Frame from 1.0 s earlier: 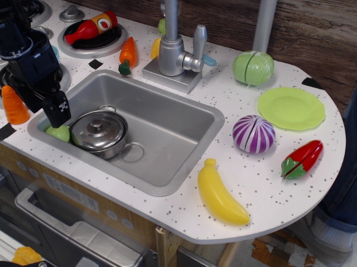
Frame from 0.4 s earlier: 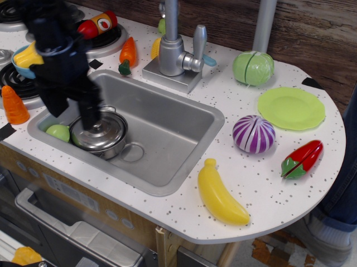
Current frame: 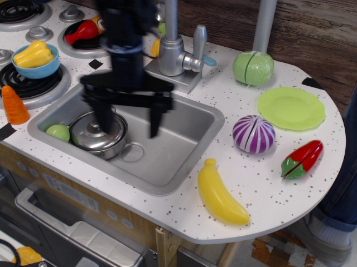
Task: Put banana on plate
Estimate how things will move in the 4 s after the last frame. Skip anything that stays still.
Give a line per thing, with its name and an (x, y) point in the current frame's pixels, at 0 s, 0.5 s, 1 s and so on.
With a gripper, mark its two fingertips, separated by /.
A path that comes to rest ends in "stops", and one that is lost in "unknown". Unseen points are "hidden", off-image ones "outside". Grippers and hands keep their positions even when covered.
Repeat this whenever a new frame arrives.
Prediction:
yellow toy banana: (220, 196) (220, 196) (220, 196) (215, 200) (215, 200) (234, 168) (296, 114) (308, 100) (305, 91)
black robot gripper: (107, 133)/(153, 137) (180, 169)/(229, 165) (196, 201)/(243, 193) (189, 209)/(232, 199) (194, 212)/(229, 202) (213, 177)/(250, 170) (274, 125)/(314, 116) (289, 109)/(322, 105) (287, 100)/(317, 100)

